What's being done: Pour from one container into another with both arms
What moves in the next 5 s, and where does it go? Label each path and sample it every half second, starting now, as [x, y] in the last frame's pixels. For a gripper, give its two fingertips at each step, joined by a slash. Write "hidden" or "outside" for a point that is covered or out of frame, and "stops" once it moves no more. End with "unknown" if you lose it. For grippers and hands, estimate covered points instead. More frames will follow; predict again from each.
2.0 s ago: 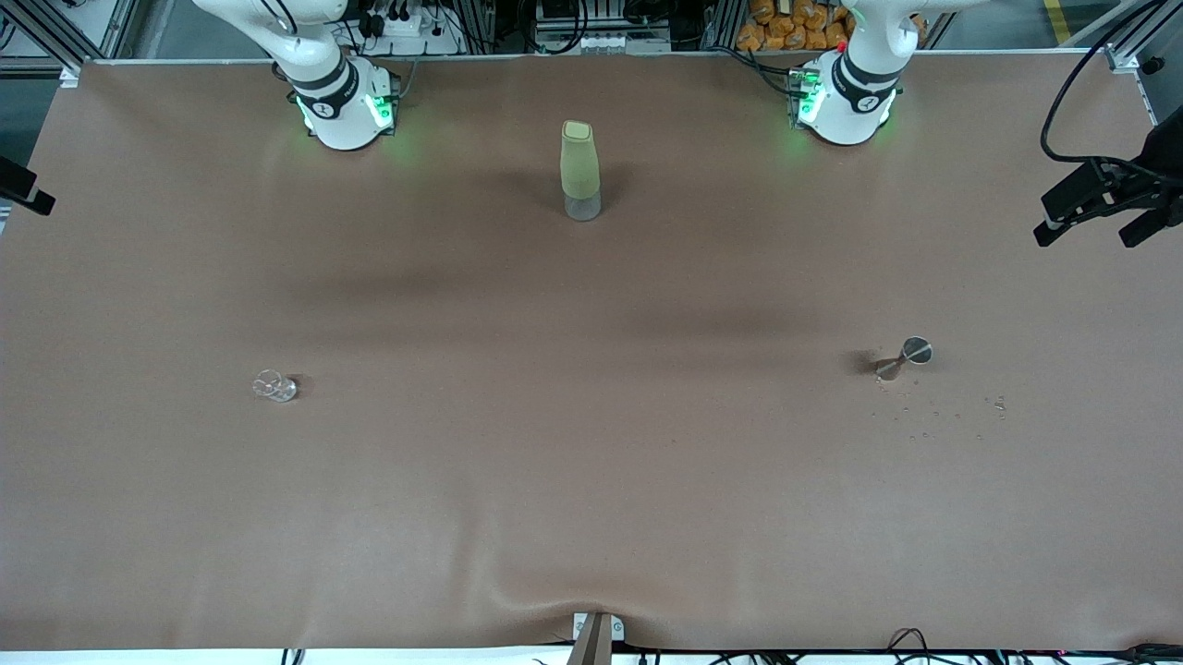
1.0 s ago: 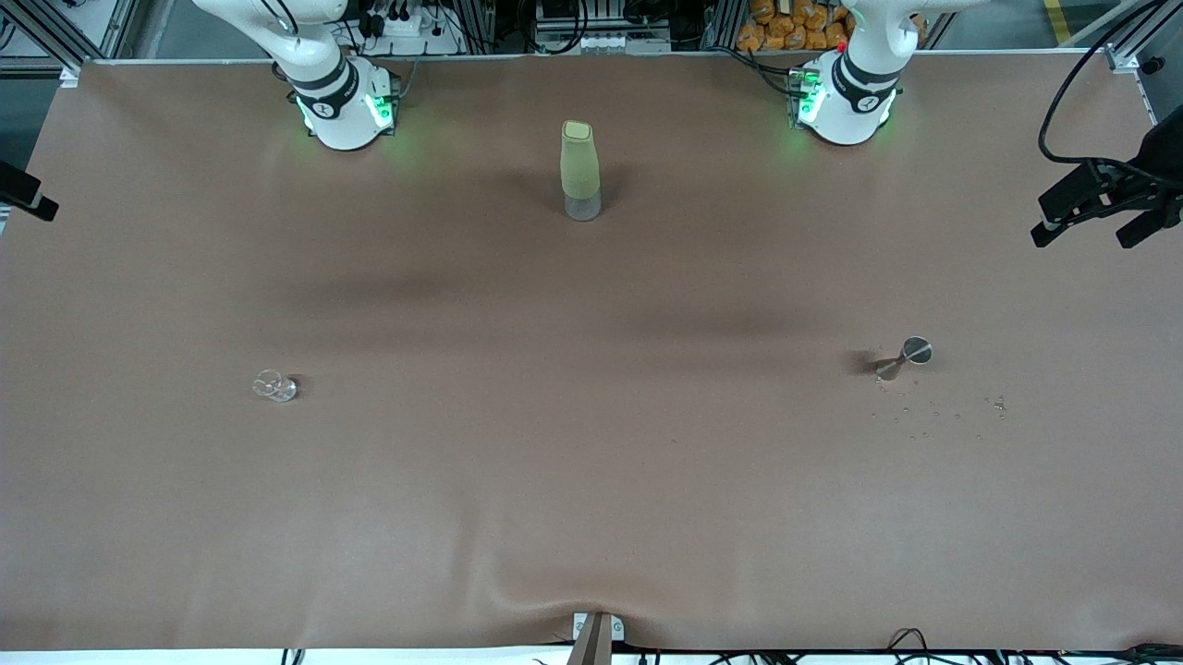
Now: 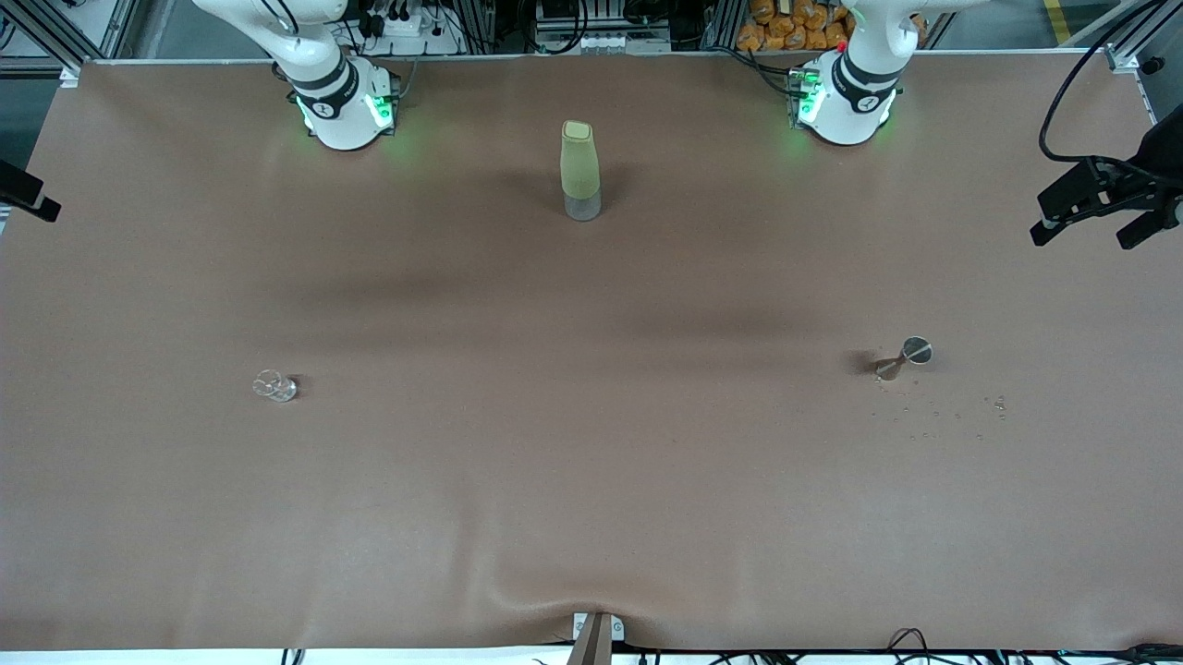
robot's left gripper: [1036, 241]/[1116, 244] [1036, 232]/[1121, 252] [1049, 222]/[1130, 271] [1055, 218]/[1120, 280] [1075, 222]/[1130, 290] [1072, 238]/[1109, 309] [1061, 262]/[1082, 329] [1028, 280]/[1043, 341] [992, 290]/[1004, 344] [964, 299]/[974, 350] [948, 309]/[961, 357]
robot's right gripper: outside/[56, 214] outside/[57, 215] outside/[65, 219] outside/[75, 229] outside/[67, 244] outside/[55, 259] [5, 303]/[65, 275] [56, 327]/[103, 290] [94, 350]/[129, 305] [124, 366]/[158, 320] [149, 387]/[183, 343]

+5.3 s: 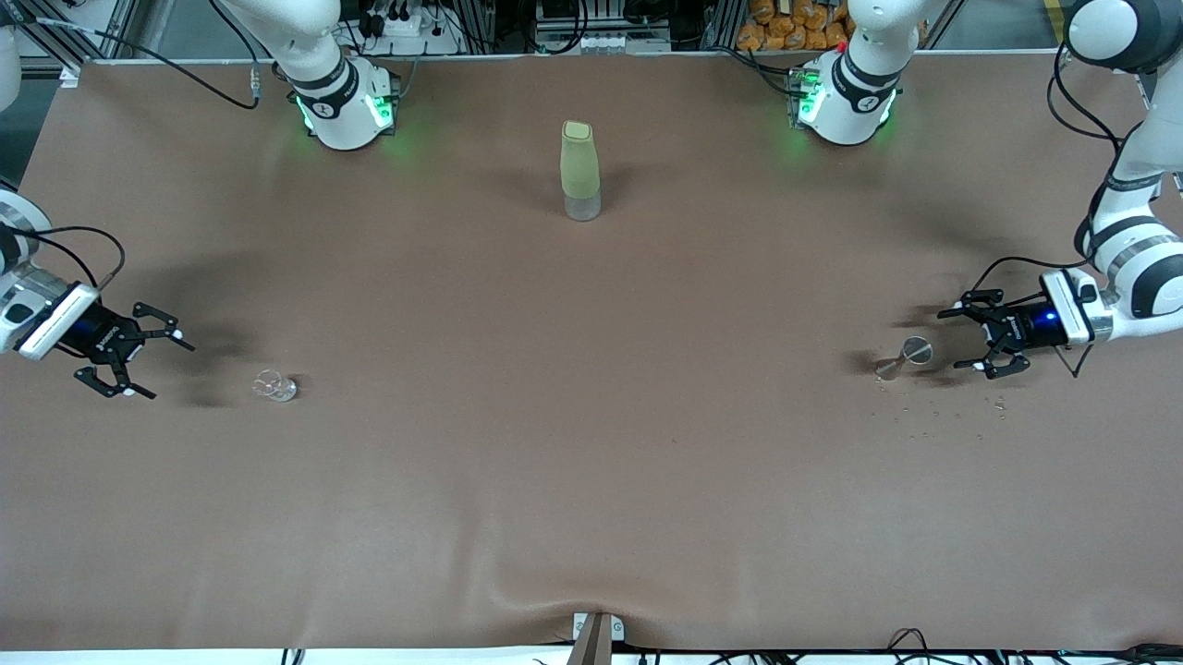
metal jigger: [904, 358] [904, 358] [904, 358] [904, 358] [904, 358] [904, 360] [900, 366] [890, 378] [850, 385] [789, 383] [732, 371]
robot's left gripper: [940, 318]/[956, 364] [925, 329]/[943, 375] [899, 340]/[917, 387] [888, 342]/[906, 389] [892, 348]/[907, 386] [893, 363]/[897, 373] [889, 366]/[892, 377] [881, 381]/[885, 393] [838, 388]/[841, 401] [776, 387]/[779, 400] [719, 374]/[722, 387]
robot's right gripper: [156, 396]/[192, 352] [188, 402]/[221, 359] [204, 400]/[236, 357] [216, 401]/[247, 359] [224, 408]/[256, 366] [236, 414]/[268, 373] [246, 422]/[278, 382] [253, 428]/[286, 388] [259, 432]/[292, 392] [268, 433]/[300, 392] [274, 433]/[305, 392]

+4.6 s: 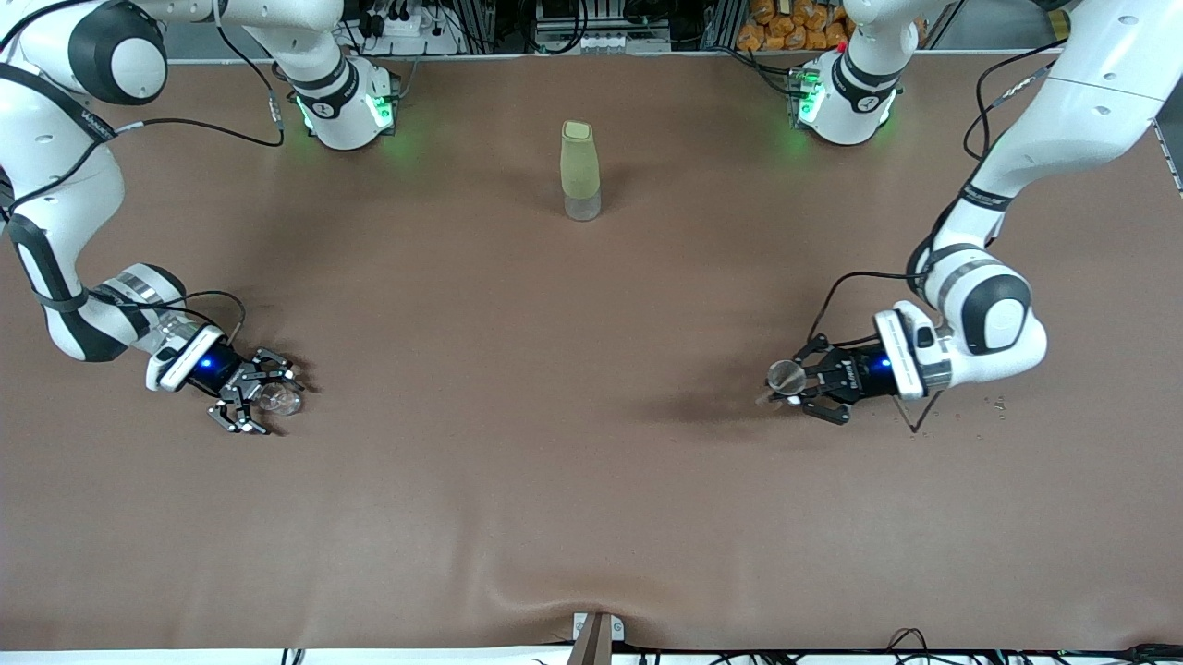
small clear glass: [279, 399] [279, 399] [280, 401] [280, 403] [288, 409] [320, 440] [389, 445] [468, 422] [520, 393] [559, 365] [595, 347]
metal jigger: [778, 382] [725, 369] [686, 362] [648, 356] [614, 350] [597, 354] [600, 375] stops
robot's left gripper: [766, 385]/[769, 398] [711, 371]/[714, 384] [665, 364]/[669, 377] [631, 359]/[635, 371] [604, 353]/[608, 365] [585, 357]/[590, 369] [591, 380]/[596, 391] stops
robot's right gripper: [268, 433]/[300, 392] [274, 433]/[305, 392] [289, 426]/[303, 408] [295, 422]/[299, 416] [312, 432]/[316, 426] [350, 459]/[353, 453] [428, 461]/[430, 454] [522, 435]/[523, 427] [558, 404]/[558, 396] [613, 371]/[614, 362] [642, 357]/[643, 349]

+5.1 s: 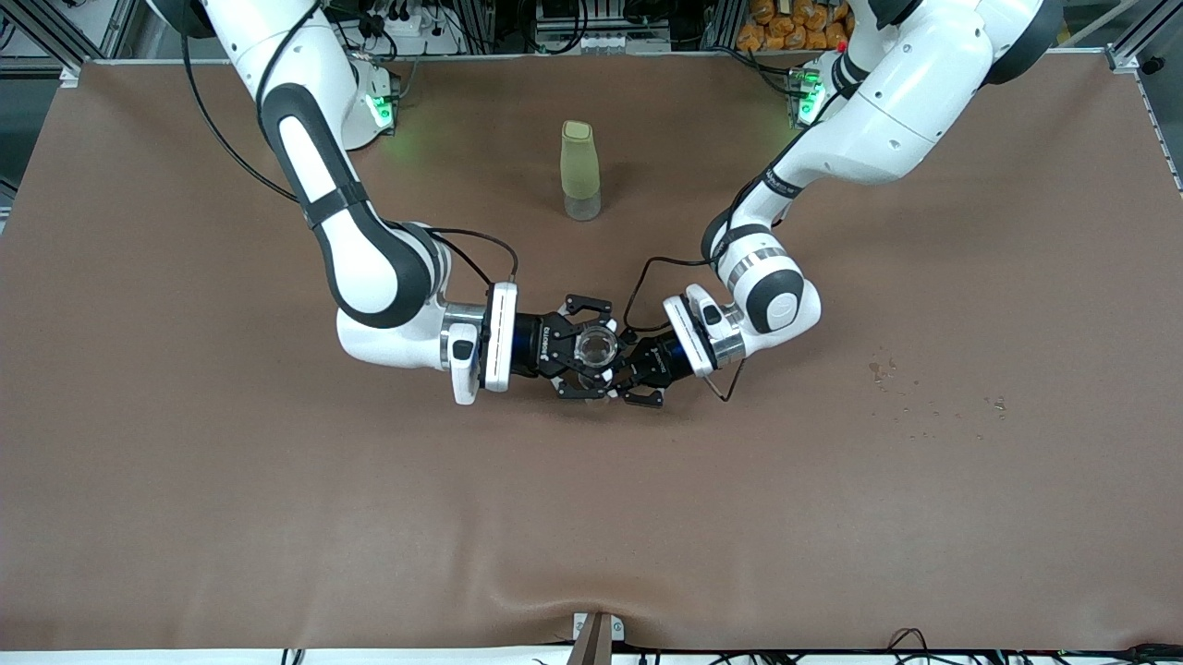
small clear glass: [595, 347] [590, 328] [595, 320] stops
robot's right gripper: [642, 357]/[643, 348] [636, 337]/[637, 328] [642, 324]/[643, 316] [642, 323]/[643, 315] [643, 323]/[644, 316] [646, 321]/[647, 315] stops

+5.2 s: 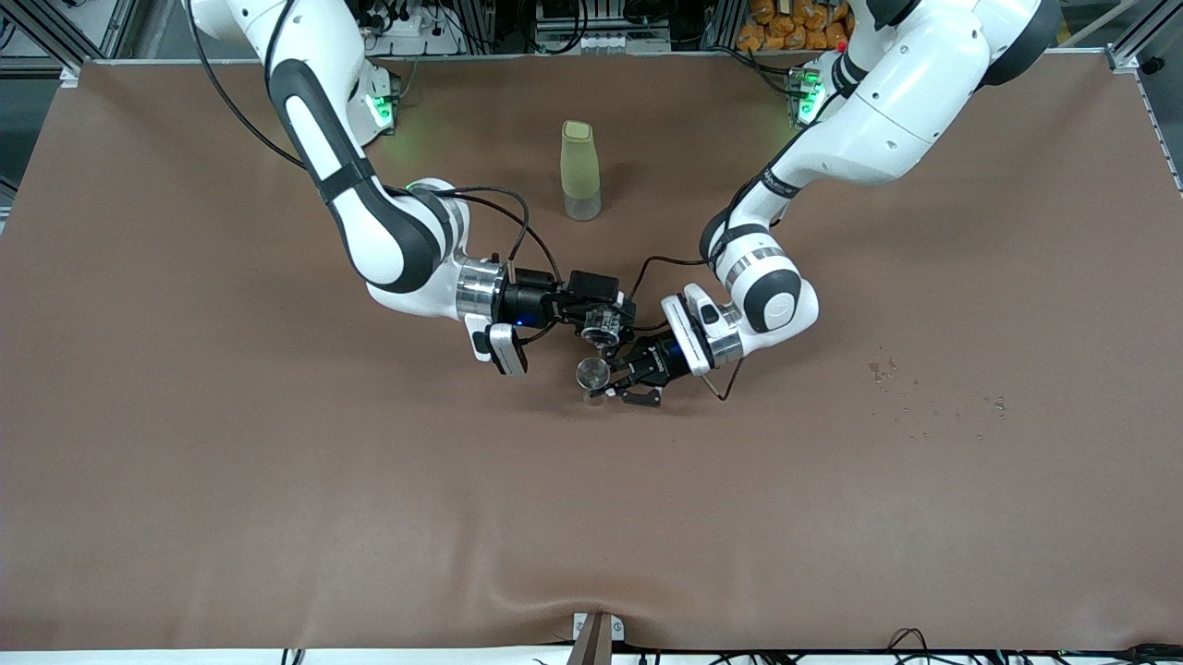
small clear glass: [601, 327] [601, 327] [600, 327] [599, 329] [597, 331] [600, 326] [599, 327] [573, 337] [406, 420] [284, 443] [248, 440]
metal jigger: [593, 379] [593, 379] [593, 379] [593, 379] [593, 379] [593, 379] [593, 379] [599, 382] [636, 397] [693, 391] [761, 374]
robot's left gripper: [585, 383]/[589, 395] [585, 383]/[589, 395] [585, 383]/[589, 395] [585, 383]/[589, 395] [585, 383]/[589, 395] [585, 383]/[589, 395] [584, 383]/[589, 395] [590, 387]/[594, 399] [630, 402]/[634, 414] [680, 397]/[684, 408] [749, 377]/[753, 388]
robot's right gripper: [651, 318]/[651, 314] [652, 319]/[652, 315] [649, 322]/[649, 318] [648, 323]/[648, 320] [646, 328]/[645, 326] [650, 322]/[649, 320] [648, 325]/[647, 323] [622, 339]/[624, 334] [452, 433]/[454, 428] [331, 447]/[334, 442] [291, 448]/[294, 442]

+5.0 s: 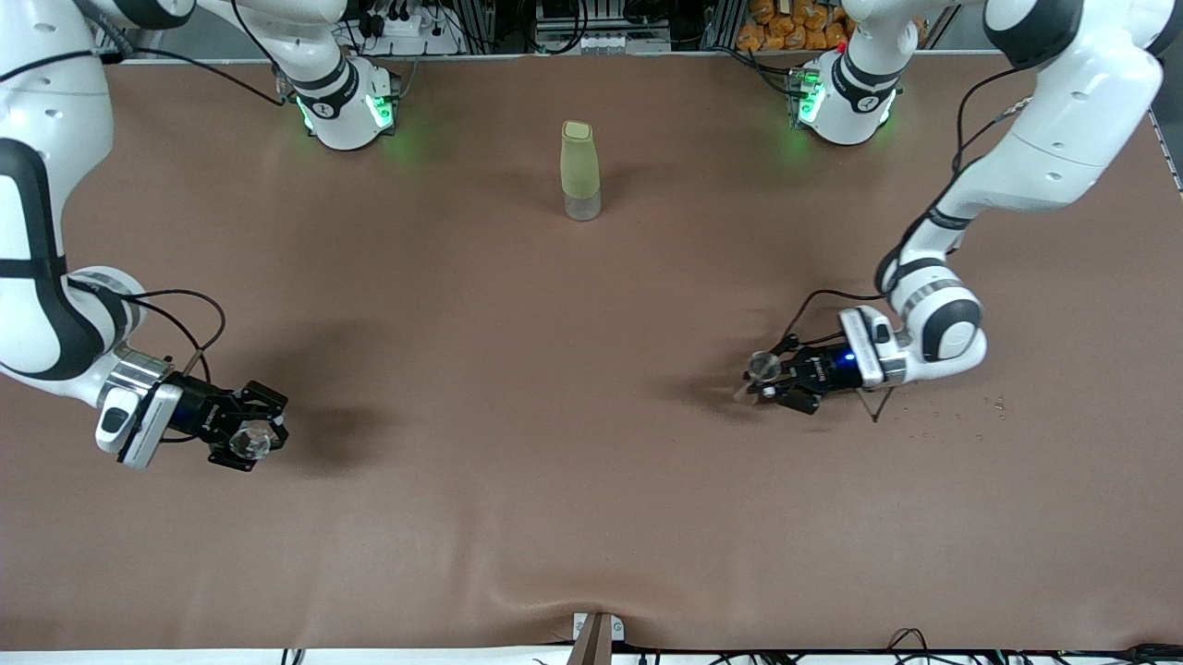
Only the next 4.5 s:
small clear glass: [251, 441] [215, 418] [194, 408] [204, 407] stops
metal jigger: [756, 375] [821, 357] [873, 343] [894, 340] stops
robot's left gripper: [744, 379]/[747, 390] [808, 361]/[810, 372] [865, 345]/[869, 356] [882, 341]/[885, 352] [894, 342]/[897, 353] [891, 342]/[894, 353] [891, 344]/[894, 354] [889, 340]/[895, 357] [895, 326]/[910, 370] [931, 327]/[946, 374]
robot's right gripper: [294, 449]/[297, 443] [254, 430]/[257, 424] [229, 421]/[233, 415] [238, 422]/[240, 416] [233, 425]/[236, 419] [222, 436]/[239, 402] [202, 441]/[227, 395] [181, 439]/[202, 389] [149, 440]/[170, 387] [121, 447]/[144, 391]

